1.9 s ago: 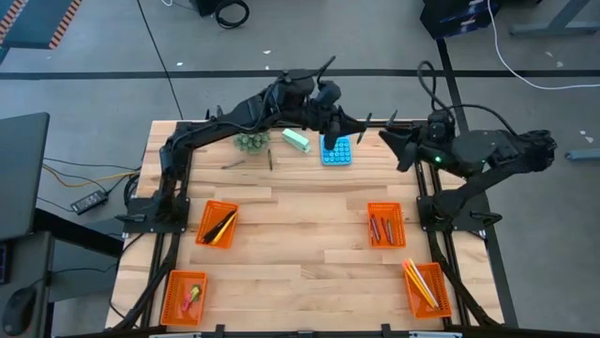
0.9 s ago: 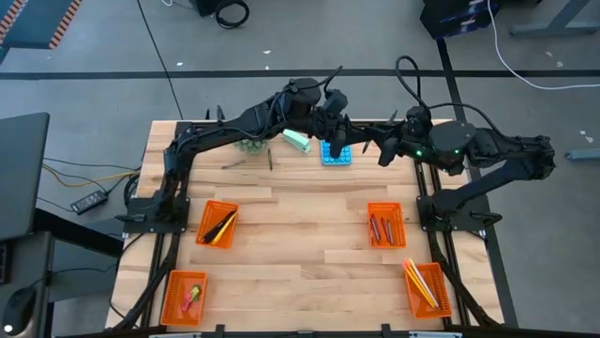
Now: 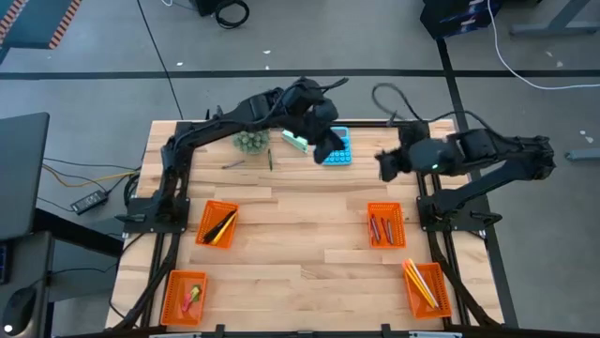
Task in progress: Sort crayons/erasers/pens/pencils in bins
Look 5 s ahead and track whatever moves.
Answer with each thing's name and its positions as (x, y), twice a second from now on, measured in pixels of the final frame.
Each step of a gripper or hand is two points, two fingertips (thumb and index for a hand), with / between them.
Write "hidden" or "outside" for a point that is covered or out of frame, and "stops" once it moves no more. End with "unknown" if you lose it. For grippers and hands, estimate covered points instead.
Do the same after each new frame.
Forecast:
robot's left gripper: (348, 144)/(349, 147) (303, 140)/(304, 142) (278, 163)/(279, 165) (273, 158)/(276, 160) (271, 157)/(276, 159) (273, 161)/(278, 163) (273, 161)/(277, 164) (269, 157)/(275, 159) (267, 159)/(274, 161) (268, 162)/(275, 164) (271, 165)/(275, 166)
robot's right gripper: (374, 154)/(375, 153) (377, 210)/(379, 209) (382, 221)/(384, 220) (381, 220)/(383, 220) (380, 217)/(382, 216) (381, 220)/(383, 219) (374, 220)/(380, 219) (369, 220)/(376, 219) (369, 222)/(376, 220) (370, 227)/(377, 225) (369, 227)/(376, 224)

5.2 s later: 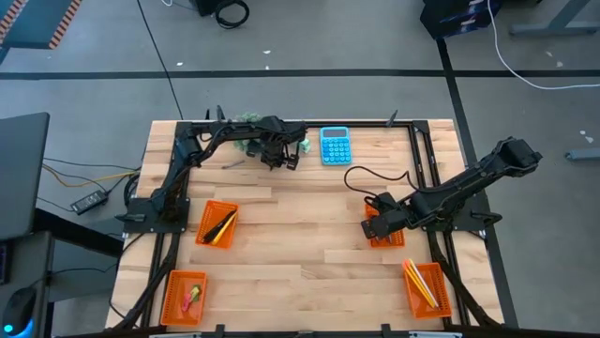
dark green crayon: (271, 161) hidden hidden hidden (389, 227) stops
robot's left gripper: (272, 167)/(273, 167) (283, 171)/(284, 172) (325, 176)/(325, 176) (347, 181)/(347, 181) (315, 185)/(316, 186) (255, 176)/(255, 178) (230, 167)/(231, 170) (227, 161)/(230, 171) (228, 165)/(231, 174) (229, 167)/(231, 170) (227, 170)/(228, 171)
robot's right gripper: (369, 227)/(376, 224) (367, 223)/(372, 221) (368, 175)/(370, 176) (366, 176)/(366, 176) (365, 201)/(367, 200) (366, 201)/(369, 200) (367, 188)/(370, 188) stops

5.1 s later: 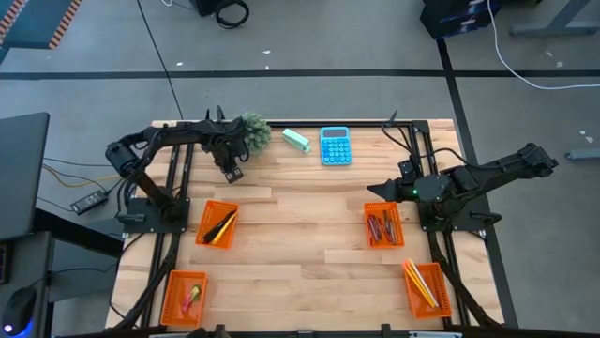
robot's left gripper: (228, 170)/(229, 171) (250, 173)/(251, 174) (290, 169)/(291, 170) (301, 166)/(301, 166) (302, 169)/(302, 170) (303, 168)/(303, 169) (303, 168)/(303, 168) (303, 168)/(303, 169) (297, 163)/(298, 164) (295, 156)/(295, 156) (295, 156)/(295, 156)
robot's right gripper: (368, 187)/(371, 187) (368, 182)/(372, 182) (355, 169)/(357, 169) (332, 164)/(334, 163) (297, 158)/(301, 155) (296, 159)/(300, 157) (300, 158)/(302, 158) (300, 158)/(301, 157) (336, 184)/(337, 183) (380, 230)/(382, 229) (383, 231)/(385, 230)

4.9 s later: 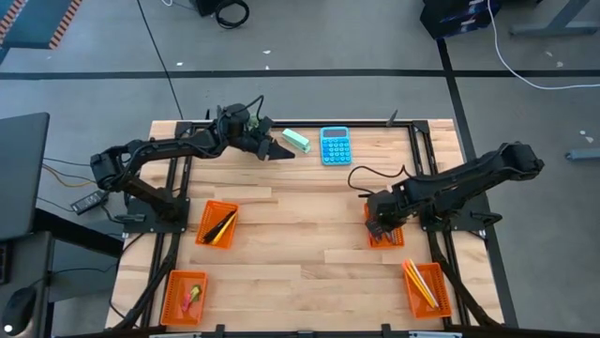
robot's left gripper: (295, 156)/(295, 156) (293, 151)/(293, 152) (274, 133)/(274, 133) (247, 139)/(247, 139) (239, 167)/(239, 167) (227, 180)/(227, 180) (230, 186)/(229, 186) stops
robot's right gripper: (384, 230)/(386, 229) (382, 231)/(385, 229) (367, 209)/(369, 207) (385, 178)/(385, 178) (381, 183)/(381, 183) (384, 184)/(384, 184) (385, 190)/(385, 190) (380, 181)/(381, 181) (375, 184)/(376, 183) stops

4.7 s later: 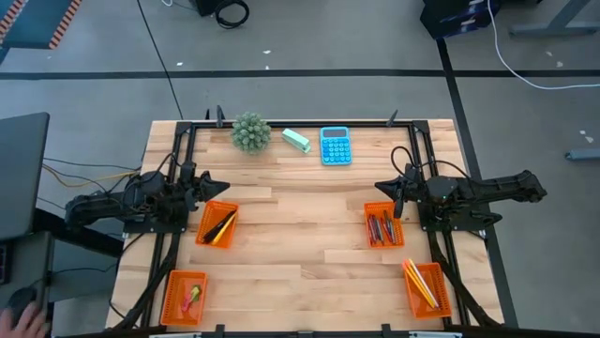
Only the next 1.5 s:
human hand: (6, 312)/(33, 303) (6, 309)/(31, 300) (7, 306)/(29, 296) (7, 303)/(27, 292)

